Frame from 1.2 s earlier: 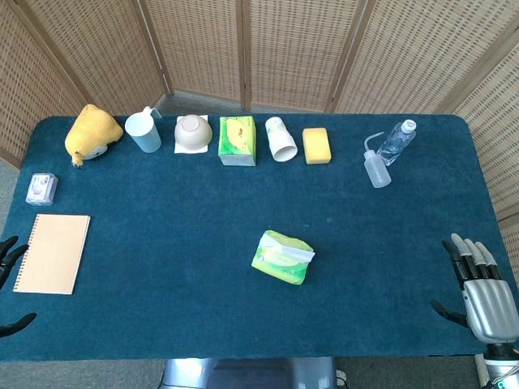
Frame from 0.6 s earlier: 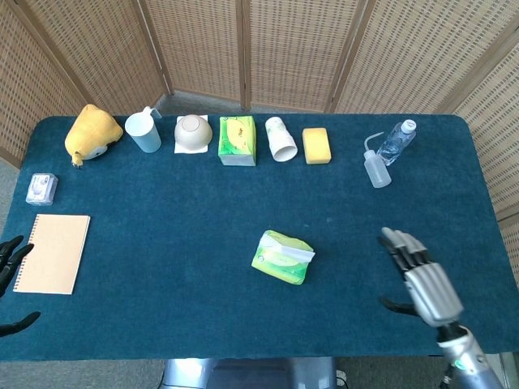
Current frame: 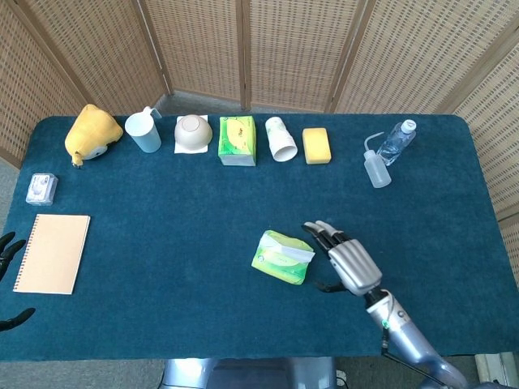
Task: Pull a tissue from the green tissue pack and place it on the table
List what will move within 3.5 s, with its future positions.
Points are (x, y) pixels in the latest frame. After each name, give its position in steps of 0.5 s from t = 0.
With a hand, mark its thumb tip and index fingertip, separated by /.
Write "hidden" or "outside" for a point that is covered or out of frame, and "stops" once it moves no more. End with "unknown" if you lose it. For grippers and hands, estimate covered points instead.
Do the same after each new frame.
white tissue: (287, 250) (286, 249) (282, 247) (253, 226) (208, 246) (193, 266) (202, 271) (202, 272)
right robot hand: (315, 284)/(302, 226) (290, 268)/(279, 228) (281, 249)/(277, 235) (259, 225)/(255, 212) (211, 246)/(205, 233) (196, 265)/(183, 237) (216, 264)/(192, 211) (290, 250)/(268, 196)

